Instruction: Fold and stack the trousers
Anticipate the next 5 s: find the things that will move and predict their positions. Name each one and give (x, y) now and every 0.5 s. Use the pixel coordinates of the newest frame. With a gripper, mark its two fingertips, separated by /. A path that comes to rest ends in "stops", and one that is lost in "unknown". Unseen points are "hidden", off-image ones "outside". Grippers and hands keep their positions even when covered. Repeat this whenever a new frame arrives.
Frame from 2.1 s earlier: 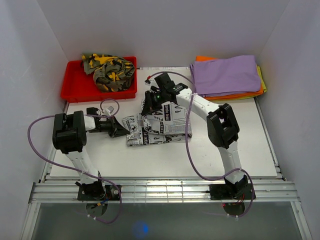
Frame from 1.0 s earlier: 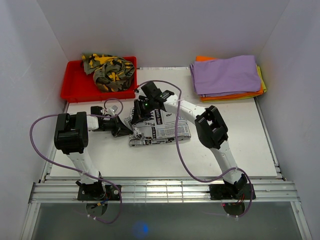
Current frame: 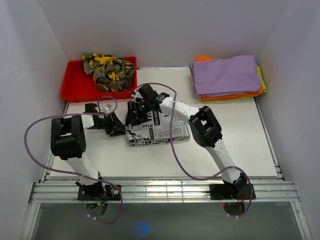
newspaper-print trousers: (158, 127) (158, 127) (158, 127) (158, 124) (159, 121) stops
robot's left gripper: (124, 133)/(128, 130) (116, 117)/(120, 115) (137, 138)/(139, 135) (128, 115)/(134, 112) (101, 117)/(111, 109) (105, 125)/(113, 116) (121, 130)/(128, 120) (131, 130)/(135, 123) (133, 132)/(138, 121) (136, 130)/(137, 126) (135, 132)/(137, 128)
robot's right gripper: (126, 125)/(132, 125) (156, 100)/(163, 98) (173, 127)/(179, 127) (162, 110)/(169, 103) (134, 130)/(138, 117) (138, 131)/(140, 124) (138, 127)/(138, 126) (138, 128)/(138, 127) (139, 127)/(139, 126) (141, 131)/(142, 126) (171, 117)/(181, 110)

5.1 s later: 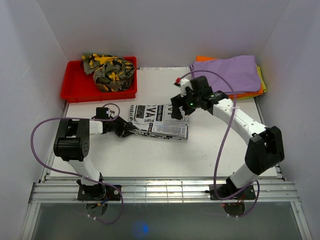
newspaper-print trousers: (159, 121) (159, 121) (159, 120) (160, 119) (167, 110) (174, 80) (213, 54) (220, 64) (224, 70) (225, 71) (228, 73)
robot's left gripper: (135, 132)/(137, 128) (136, 133)/(138, 130) (136, 133)/(138, 130) (136, 131)/(138, 128) (141, 118)/(145, 117) (155, 82)/(158, 83) (193, 67)/(196, 68) (200, 79)/(203, 81) (204, 78)/(207, 80) (204, 82)/(207, 84) (178, 74)/(190, 79)
robot's right gripper: (171, 117)/(181, 110) (188, 133)/(198, 139) (182, 131)/(189, 137) (185, 129)/(185, 129) (190, 113)/(190, 113) (207, 77)/(208, 77) (247, 56)/(247, 56) (251, 77)/(251, 77) (254, 76)/(254, 76) (254, 82)/(255, 82) (264, 83)/(281, 82)

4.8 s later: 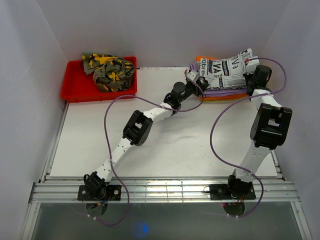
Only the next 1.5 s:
robot's left gripper: (203, 82)/(207, 84) (166, 69)/(178, 73) (127, 69)/(140, 68) (113, 106)/(126, 105)
robot's right gripper: (255, 82)/(255, 82) (264, 83)/(281, 82) (245, 70)/(262, 70) (196, 99)/(208, 96)

